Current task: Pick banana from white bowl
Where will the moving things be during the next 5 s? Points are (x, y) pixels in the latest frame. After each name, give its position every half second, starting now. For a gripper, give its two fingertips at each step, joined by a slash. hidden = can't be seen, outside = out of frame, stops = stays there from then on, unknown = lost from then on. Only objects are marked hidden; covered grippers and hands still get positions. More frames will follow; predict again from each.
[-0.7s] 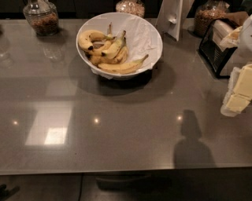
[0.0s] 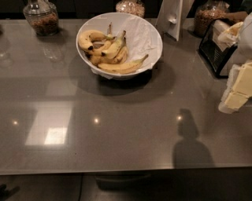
robot gripper with cream fingers: (225, 110)/(219, 39) (205, 89)/(204, 26) (185, 68)/(188, 12) (167, 52)/(172, 2) (153, 44)/(155, 0) (147, 50)/(144, 5) (140, 54)/(137, 24) (135, 58)/(133, 42) (132, 65)/(130, 49) (131, 70)/(129, 55) (132, 72)/(130, 58)

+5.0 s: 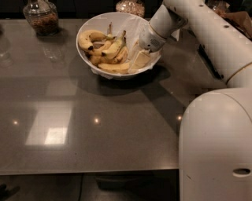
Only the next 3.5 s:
yellow banana: (122, 67) (122, 66) (120, 65) (118, 62) (124, 57) (138, 52) (143, 43) (143, 36)
robot gripper with cream fingers: (132, 72)/(130, 58) (132, 71)/(131, 60) (132, 68)/(131, 58) (132, 62)/(130, 54) (136, 56)/(134, 47) (147, 50)/(145, 41) (153, 40)/(151, 31) (155, 32)/(153, 24)

